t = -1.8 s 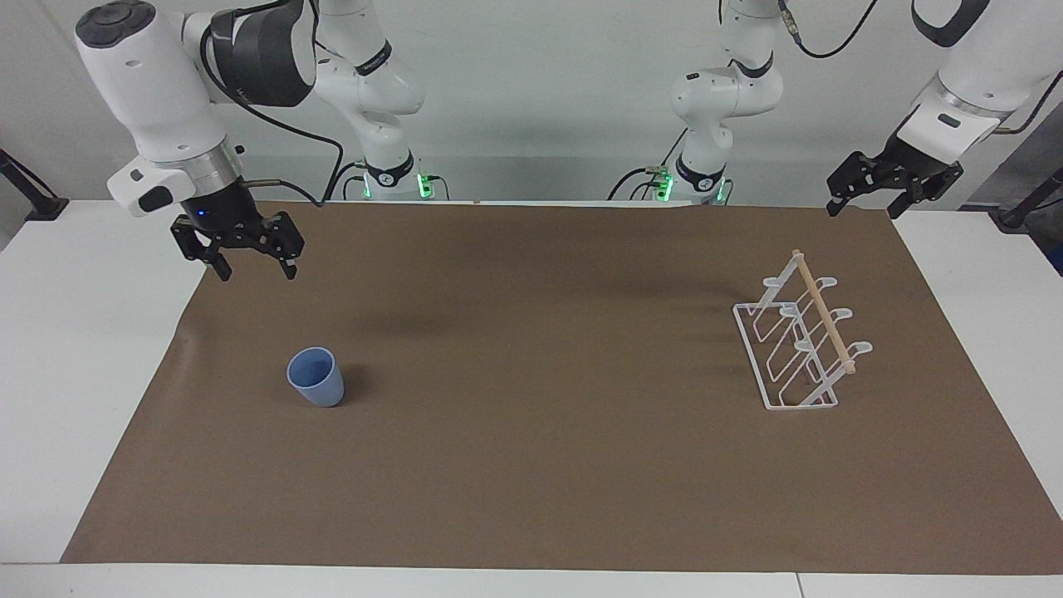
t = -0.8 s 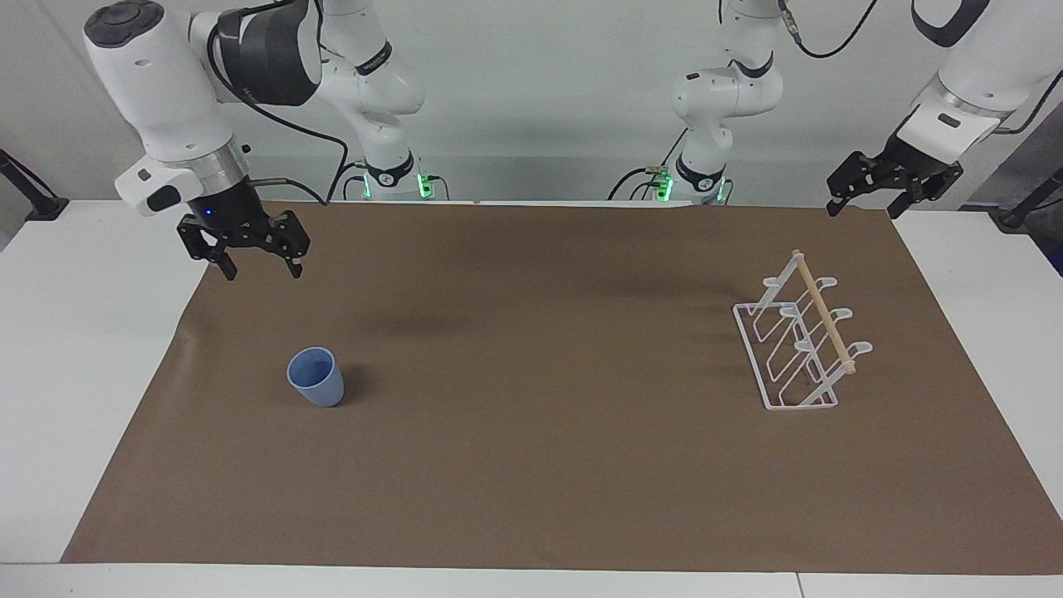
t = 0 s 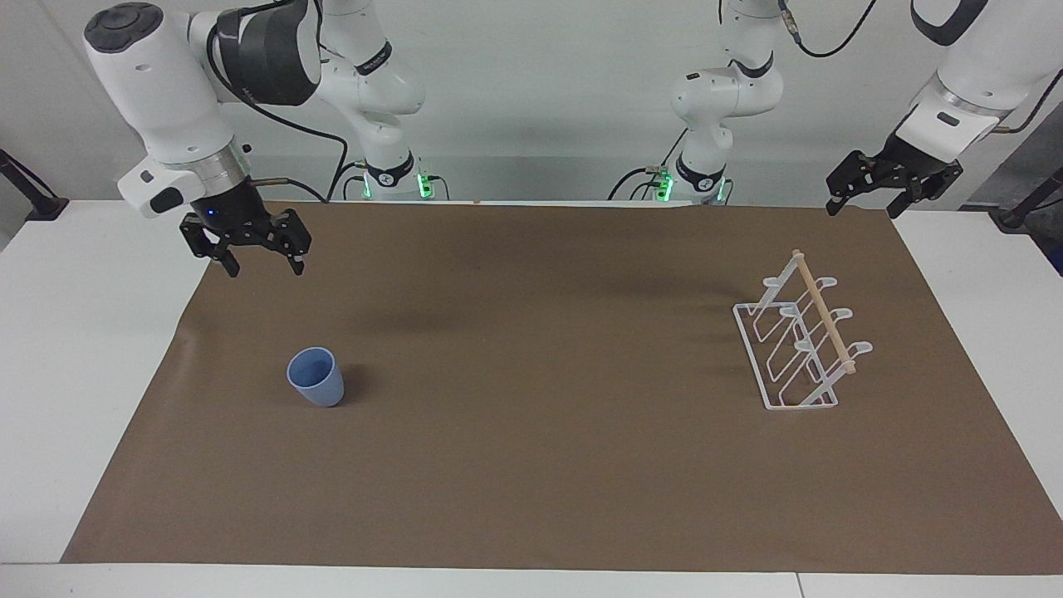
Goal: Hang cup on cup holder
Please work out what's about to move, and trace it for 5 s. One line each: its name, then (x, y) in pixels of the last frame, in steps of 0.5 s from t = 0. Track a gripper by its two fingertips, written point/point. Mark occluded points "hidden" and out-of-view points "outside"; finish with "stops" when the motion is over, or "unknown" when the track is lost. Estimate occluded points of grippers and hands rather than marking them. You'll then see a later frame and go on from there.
robot's right gripper: (238, 273)/(298, 271) (238, 287)/(299, 285) (254, 315)/(311, 313) (255, 361)/(311, 355) (260, 364)/(314, 358) (261, 365)/(313, 360) (262, 365)/(313, 361) (266, 366)/(316, 362) (267, 368)/(315, 364) (290, 371)/(300, 370) (295, 370)/(298, 370)

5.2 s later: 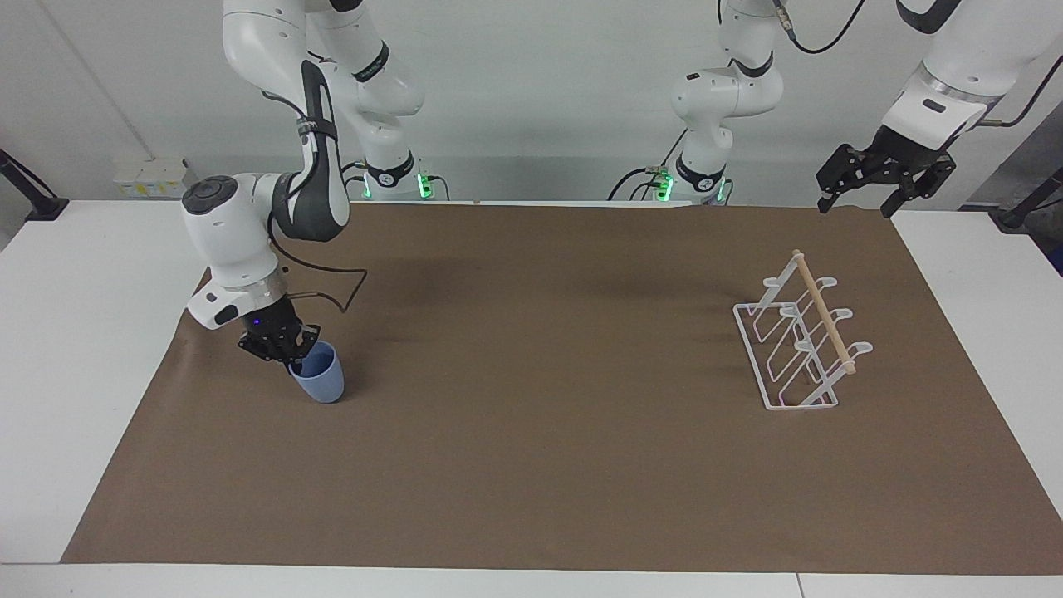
blue plastic cup: (317, 370) (298, 352) (287, 291) (296, 274) (377, 251) (472, 224) (557, 196) (616, 177) (632, 174) stops
robot's left gripper: (825, 208)/(884, 212) (826, 208)/(884, 212) (827, 208)/(885, 211) (827, 208)/(885, 211) (823, 208)/(881, 212) (778, 203)/(838, 213) (730, 190)/(785, 217) (701, 176)/(742, 216) (687, 177)/(714, 221) (657, 177)/(675, 220) (642, 174)/(661, 216)
robot's right gripper: (294, 371)/(297, 370) (274, 355)/(277, 355) (259, 289)/(263, 289) (264, 272)/(268, 272) (333, 255)/(336, 255) (451, 226)/(454, 225) (528, 196)/(531, 196) (589, 175)/(591, 175) (607, 174)/(610, 174) stops

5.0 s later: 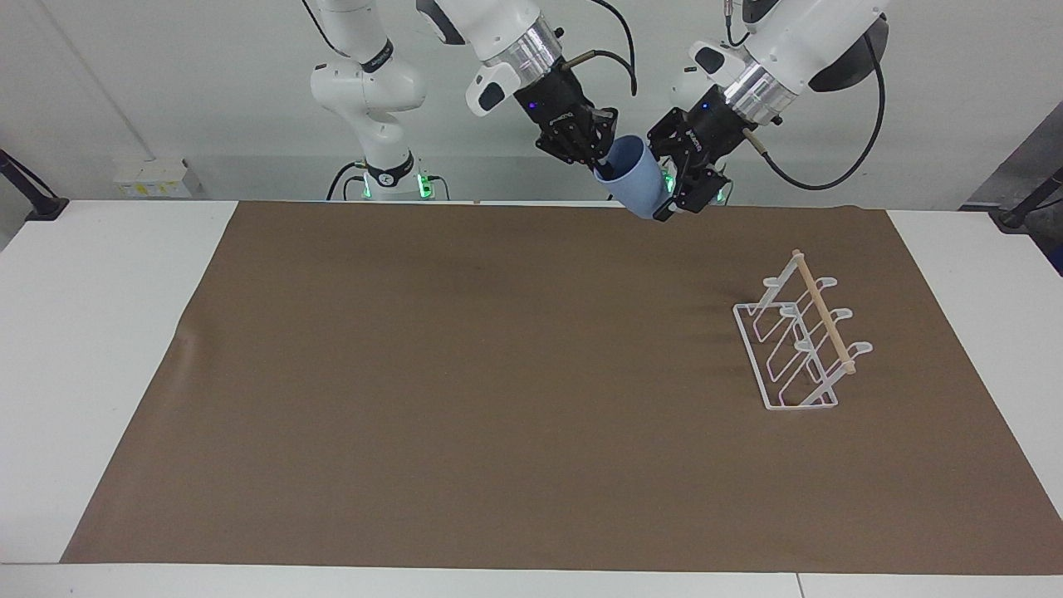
blue plastic cup: (633, 178) (630, 179) (630, 179) (631, 181) (641, 185) (669, 201) (741, 227) (804, 238) (839, 257) (867, 293) (857, 314)
robot's left gripper: (641, 174)/(661, 216) (638, 179)/(654, 213) (638, 181)/(654, 213) (639, 182)/(656, 214) (646, 185)/(663, 217) (695, 209)/(716, 239) (774, 229)/(802, 256) (845, 228)/(877, 252) (888, 261)/(915, 287) (885, 284)/(901, 313) (867, 297)/(878, 325)
robot's right gripper: (607, 176)/(610, 175) (605, 179)/(608, 178) (605, 180)/(608, 179) (599, 182)/(611, 179) (595, 182)/(614, 178) (578, 187)/(611, 182) (563, 196)/(597, 189) (511, 209)/(547, 200) (465, 204)/(505, 197) (417, 200)/(457, 194) (351, 213)/(394, 209)

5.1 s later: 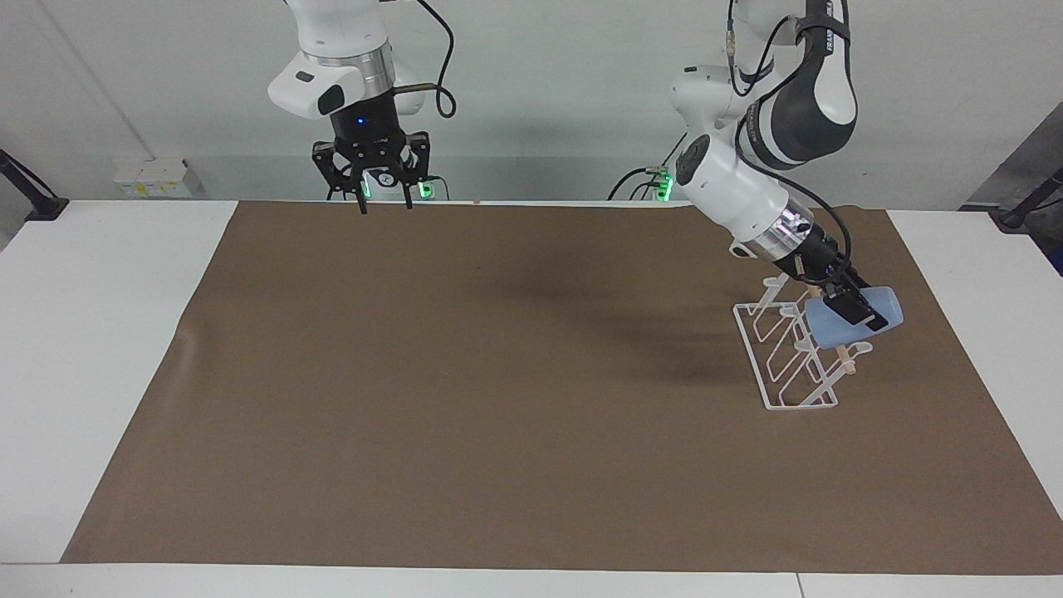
blue plastic cup: (854, 317) (844, 335) (813, 349) (785, 359) stops
robot's left gripper: (865, 299)/(877, 327) (859, 313)/(868, 342) (848, 303)/(860, 339) (832, 277)/(865, 308) (824, 270)/(878, 294) (804, 226)/(866, 238) (802, 196)/(866, 206) (785, 188)/(845, 203) (816, 198)/(876, 210) (829, 211)/(891, 220) (824, 207)/(885, 214)
robot's right gripper: (336, 216)/(380, 213) (300, 238)/(350, 236) (287, 248)/(341, 248) (270, 247)/(330, 248) (264, 250)/(324, 248) (262, 248)/(321, 247) (260, 248)/(320, 246) (242, 241)/(303, 242) stops

